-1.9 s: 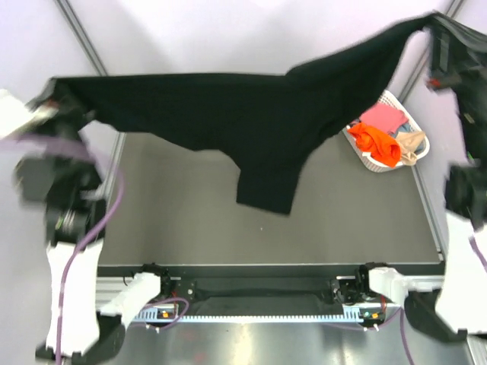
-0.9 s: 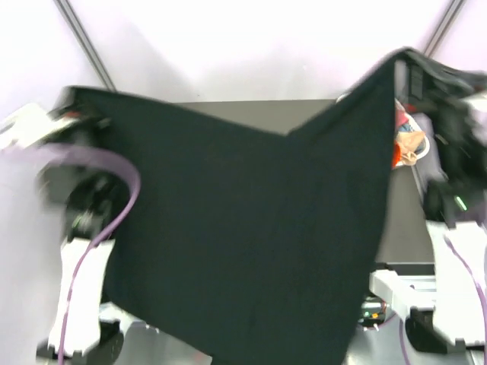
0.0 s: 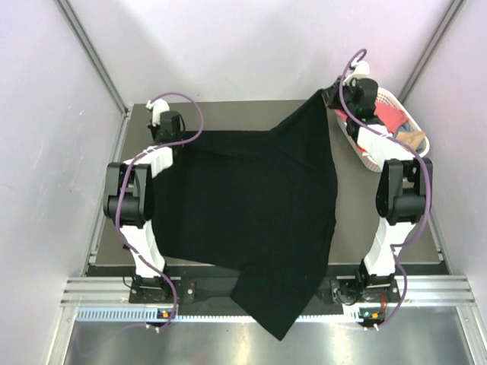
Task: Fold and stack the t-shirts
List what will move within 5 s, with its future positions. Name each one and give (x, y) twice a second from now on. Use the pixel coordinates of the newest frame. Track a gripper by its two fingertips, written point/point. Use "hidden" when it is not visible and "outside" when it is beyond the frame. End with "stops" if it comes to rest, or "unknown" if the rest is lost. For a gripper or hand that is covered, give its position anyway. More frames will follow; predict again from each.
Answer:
black t-shirt: (245, 205) (239, 201) (239, 198) (239, 197) (240, 195) (240, 195) (239, 200) (238, 211) (237, 215) stops
robot's left gripper: (156, 136)/(156, 136) (142, 131)/(142, 131) (150, 129)/(150, 129) (156, 130)/(156, 130) (159, 118)/(159, 118) (158, 119)/(158, 119) (160, 132)/(160, 132) (159, 150)/(159, 150) (155, 157)/(155, 157) (154, 160)/(154, 160) (153, 163)/(153, 163)
robot's right gripper: (321, 91)/(321, 91) (310, 88)/(310, 88) (321, 85)/(321, 85) (324, 81)/(325, 81) (326, 77)/(326, 77) (326, 84)/(326, 84) (333, 105)/(333, 105) (331, 154)/(331, 154) (333, 175)/(333, 176) (332, 188)/(332, 188) (331, 200)/(331, 200)

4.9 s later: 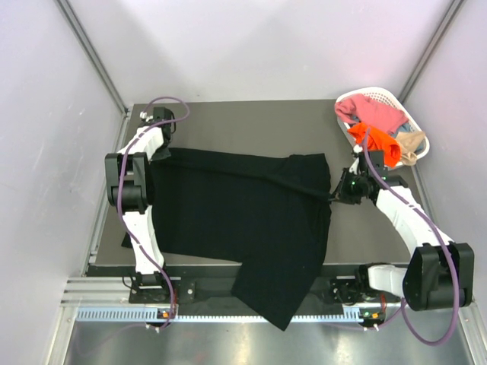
black t-shirt: (237, 216) (237, 216) (237, 216) (237, 216) (237, 217) (237, 217) (237, 217) (237, 217) (236, 216) (231, 210) (228, 205)
robot's left gripper: (153, 163)/(153, 163) (154, 164)/(154, 164) (154, 164)/(154, 164) (154, 165)/(154, 165) (149, 161)/(149, 161) (145, 174)/(154, 173) (146, 144)/(159, 141) (152, 156)/(164, 154) (154, 154)/(161, 153) (148, 150)/(148, 150) (137, 155)/(144, 151)
robot's right gripper: (331, 198)/(331, 198) (330, 205)/(331, 205) (327, 213)/(327, 213) (325, 216)/(325, 216) (325, 216)/(325, 216) (324, 218)/(324, 218) (317, 227)/(321, 228) (314, 174)/(333, 180) (315, 172)/(329, 175) (310, 152)/(310, 152) (304, 139)/(315, 141)

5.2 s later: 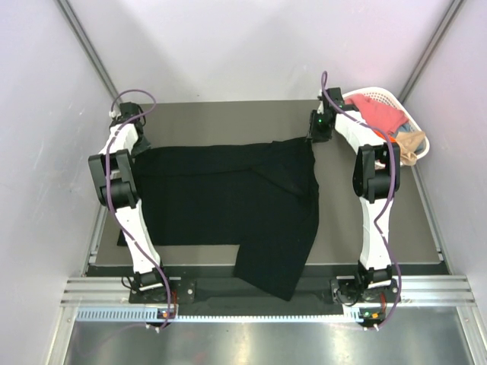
robot's left gripper: (137, 157)/(143, 154) (144, 161)/(148, 158) (145, 162)/(149, 159) (145, 164)/(150, 161) (146, 163)/(150, 160) (159, 180)/(163, 177) (157, 175)/(160, 173) (156, 173)/(159, 170) (155, 173)/(159, 170) (155, 173)/(159, 170) (150, 157)/(156, 153)
robot's right gripper: (306, 141)/(312, 142) (304, 139)/(307, 140) (309, 140)/(309, 140) (315, 144)/(323, 146) (299, 156)/(313, 157) (294, 183)/(303, 183) (294, 187)/(299, 186) (297, 186)/(297, 186) (292, 191)/(292, 191) (289, 203)/(290, 203) (292, 177)/(306, 177)

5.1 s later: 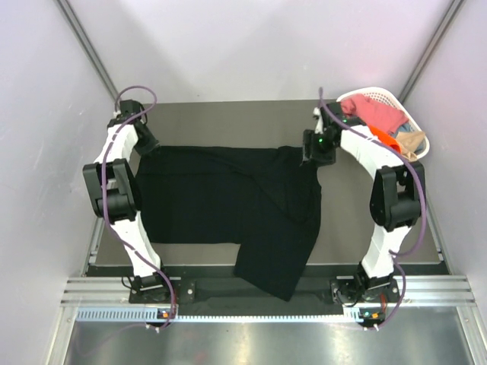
robot's left gripper: (152, 155)/(157, 152) (163, 159)/(164, 158) (161, 158)/(161, 158) (160, 158)/(161, 158) (160, 158)/(161, 158) (145, 159)/(149, 156) (148, 164)/(152, 161) (176, 175)/(180, 172) (172, 171)/(177, 169) stops
robot's right gripper: (301, 165)/(316, 166) (309, 147)/(316, 149) (309, 145)/(317, 147) (317, 144)/(317, 144) (325, 144)/(325, 144) (324, 143)/(337, 144) (290, 152)/(303, 154) (284, 172)/(289, 172) (282, 177)/(286, 177) (284, 183)/(285, 183) (269, 190)/(269, 190)

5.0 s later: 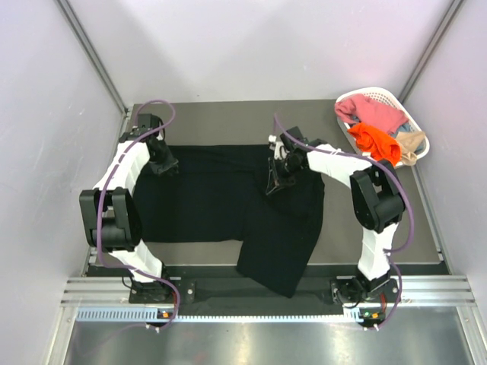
black t-shirt: (234, 203) (234, 203) (234, 203) (235, 198) (237, 189) stops
robot's left gripper: (172, 174)/(176, 171) (170, 175)/(174, 173) (163, 167)/(168, 165) (160, 167)/(165, 165) (160, 153)/(165, 150) (149, 149)/(158, 143) (134, 208)/(140, 201) (134, 228)/(140, 217) (137, 232)/(141, 224) (138, 227)/(139, 226) (138, 226)/(138, 226)
robot's right gripper: (268, 193)/(268, 193) (263, 194)/(272, 193) (285, 158)/(302, 157) (289, 157)/(307, 157) (287, 141)/(304, 142) (296, 134)/(317, 136) (273, 167)/(297, 162) (279, 213)/(300, 205) (284, 224)/(305, 215) (285, 248)/(301, 240) (291, 265)/(301, 263)

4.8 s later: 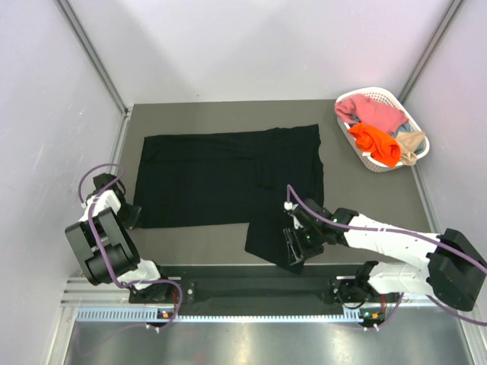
black t-shirt: (237, 187) (237, 187) (237, 187) (235, 179) (233, 172) (231, 165) (231, 162) stops
robot's left gripper: (139, 226)/(139, 226) (138, 226)/(138, 226) (138, 226)/(138, 226) (136, 225)/(136, 225) (132, 200)/(132, 200) (138, 186)/(138, 186) (138, 169)/(138, 169) (145, 163)/(145, 163) (147, 160)/(147, 160) (149, 157)/(149, 157) (148, 159)/(150, 157)
robot's right gripper: (290, 262)/(301, 258) (292, 270)/(305, 269) (290, 269)/(297, 270) (296, 252)/(296, 253) (315, 195)/(315, 195) (320, 156)/(320, 156) (309, 139)/(310, 139) (308, 131)/(308, 131) (305, 130)/(305, 130) (306, 130)/(306, 130) (303, 126)/(303, 126)

